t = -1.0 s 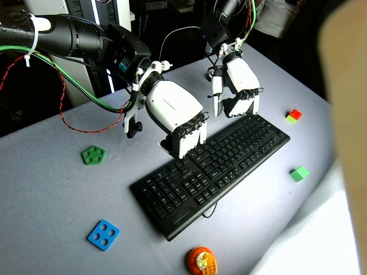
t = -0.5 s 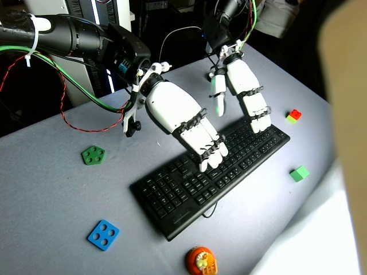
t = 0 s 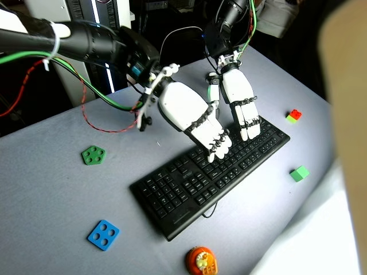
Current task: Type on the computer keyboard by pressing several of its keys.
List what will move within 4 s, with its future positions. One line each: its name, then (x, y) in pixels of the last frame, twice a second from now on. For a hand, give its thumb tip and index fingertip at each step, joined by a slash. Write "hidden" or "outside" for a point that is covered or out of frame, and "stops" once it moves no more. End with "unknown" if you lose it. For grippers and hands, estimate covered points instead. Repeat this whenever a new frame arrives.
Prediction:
left white robot hand: (214, 125)/(229, 145) (215, 133)/(230, 151) (217, 140)/(230, 156) (218, 138)/(232, 157) (218, 138)/(230, 156) (218, 131)/(235, 150) (221, 120)/(234, 144) (222, 119)/(232, 141) (220, 120)/(231, 141)
right white robot hand: (215, 113)/(245, 140) (214, 114)/(240, 140) (214, 114)/(235, 141) (215, 113)/(236, 141) (217, 113)/(235, 140) (220, 114)/(244, 141) (221, 122)/(249, 148) (224, 125)/(255, 151) (227, 124)/(257, 151)

